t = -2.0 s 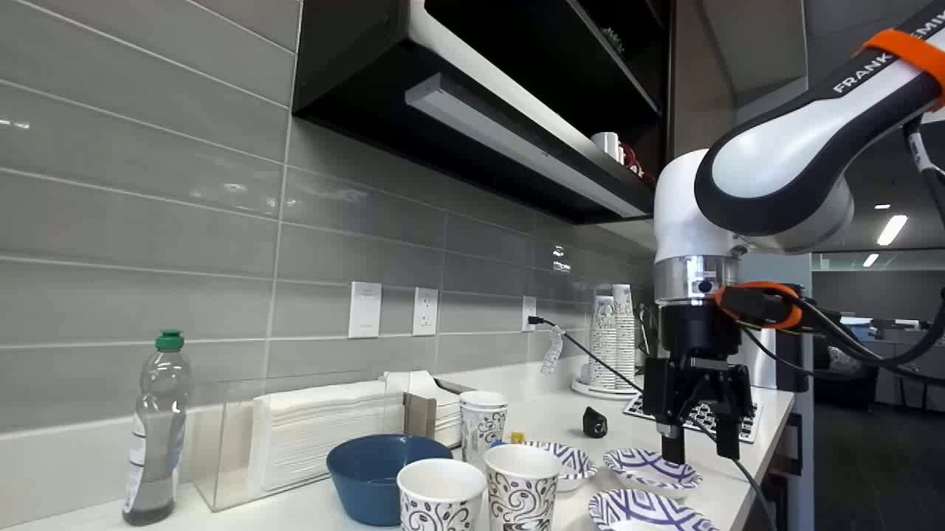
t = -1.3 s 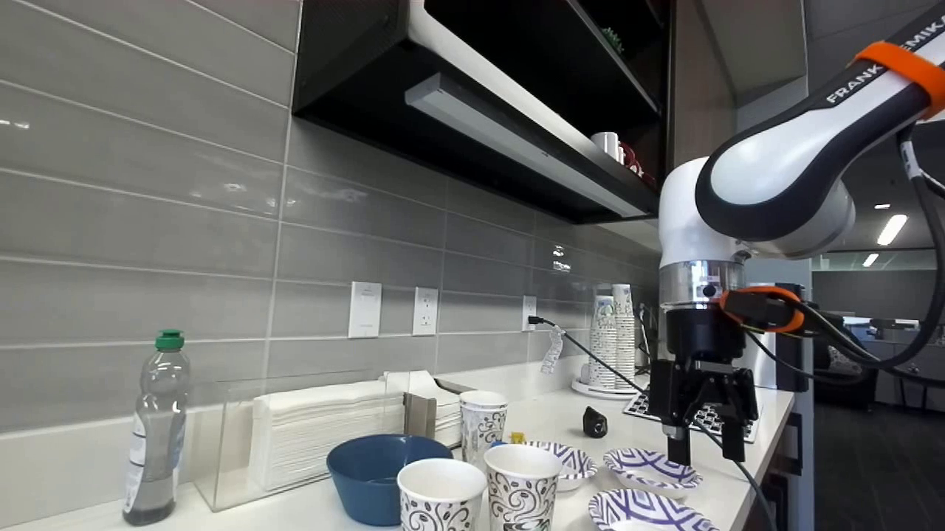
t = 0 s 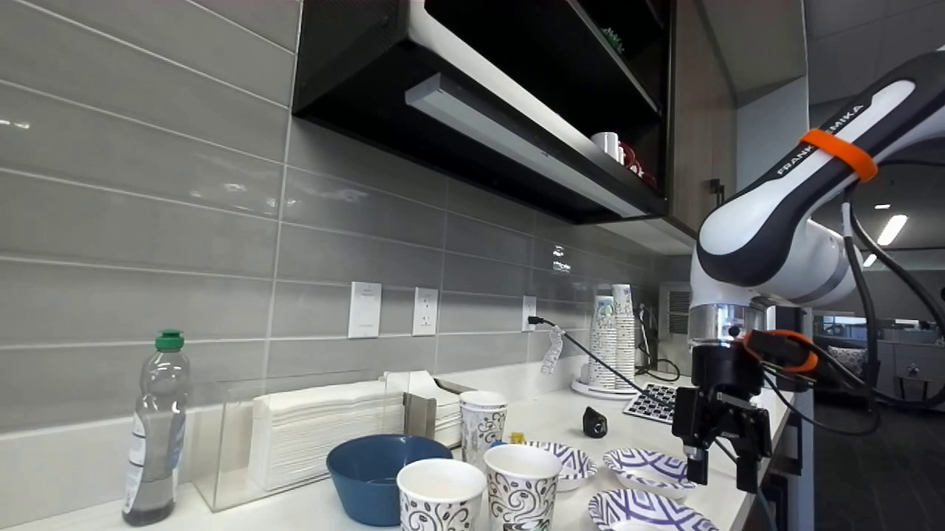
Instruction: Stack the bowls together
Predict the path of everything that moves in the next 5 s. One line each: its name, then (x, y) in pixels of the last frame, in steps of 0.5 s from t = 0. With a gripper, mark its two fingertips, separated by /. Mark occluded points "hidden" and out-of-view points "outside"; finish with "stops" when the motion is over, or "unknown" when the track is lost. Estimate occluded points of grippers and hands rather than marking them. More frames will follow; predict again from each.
purple patterned paper bowl: (651, 519) (651, 519) (651, 519) (653, 519) (658, 519) (653, 499) (655, 454) (658, 426) (661, 400) (660, 436) (656, 452)
gripper: (747, 491)/(700, 484) (733, 515)/(683, 507) outside/(688, 527) (708, 530)/(699, 530) (696, 519)/(694, 519) (685, 489)/(683, 489) (687, 438)/(686, 437) (689, 434)/(688, 433) (695, 403)/(694, 402) (699, 443)/(698, 442) (693, 451)/(692, 451)

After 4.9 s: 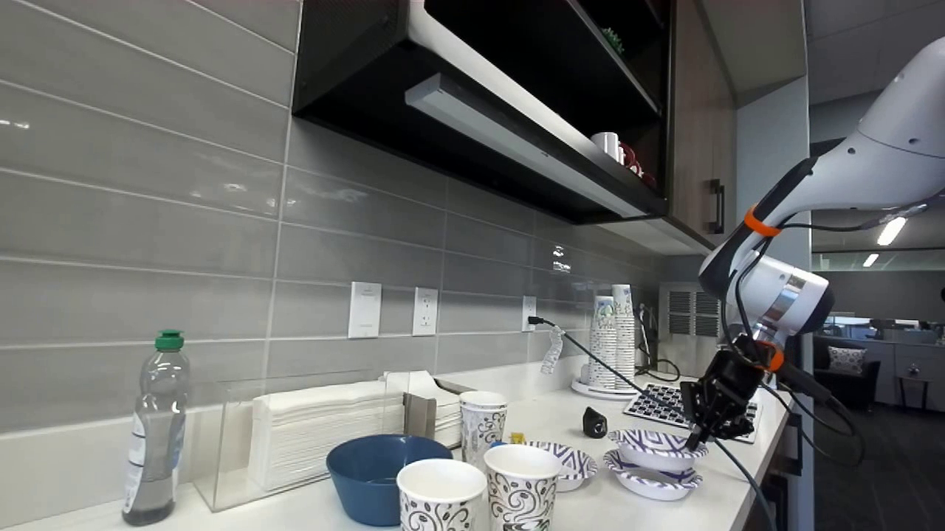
purple patterned paper bowl: (657, 451) (653, 455) (653, 465) (653, 471) (653, 471) (653, 471) (649, 468) (645, 465) (640, 444) (628, 427) (596, 423)
purple patterned paper bowl: (651, 473) (651, 473) (651, 473) (651, 473) (651, 473) (651, 473) (649, 471) (645, 468) (640, 447) (628, 430) (596, 426)
gripper: (696, 452)/(694, 451) (690, 456)/(688, 455) (702, 466)/(684, 453) (710, 465)/(669, 436) (711, 469)/(665, 441) (704, 476)/(672, 458) (689, 474)/(682, 471) (681, 465)/(679, 464) (675, 446)/(673, 445) (662, 430)/(661, 429) (629, 430)/(628, 429)

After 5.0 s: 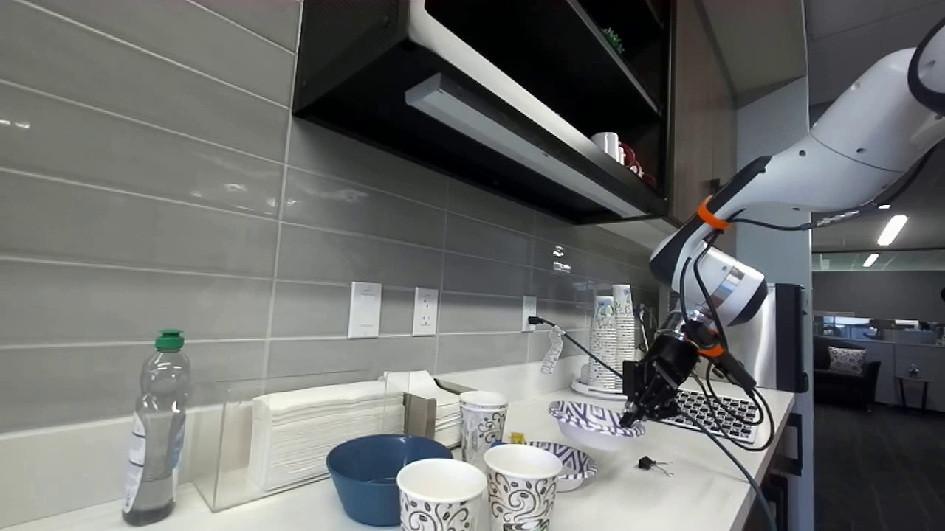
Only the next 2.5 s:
purple patterned paper bowl: (596, 423) (573, 437) (566, 445) (564, 452) stops
purple patterned paper bowl: (596, 426) (573, 440) (566, 448) (564, 455) stops
gripper: (629, 430)/(628, 429) (607, 442)/(606, 440) (595, 447)/(594, 445) (596, 456)/(595, 455) (604, 459)/(594, 451) (613, 446)/(585, 422)

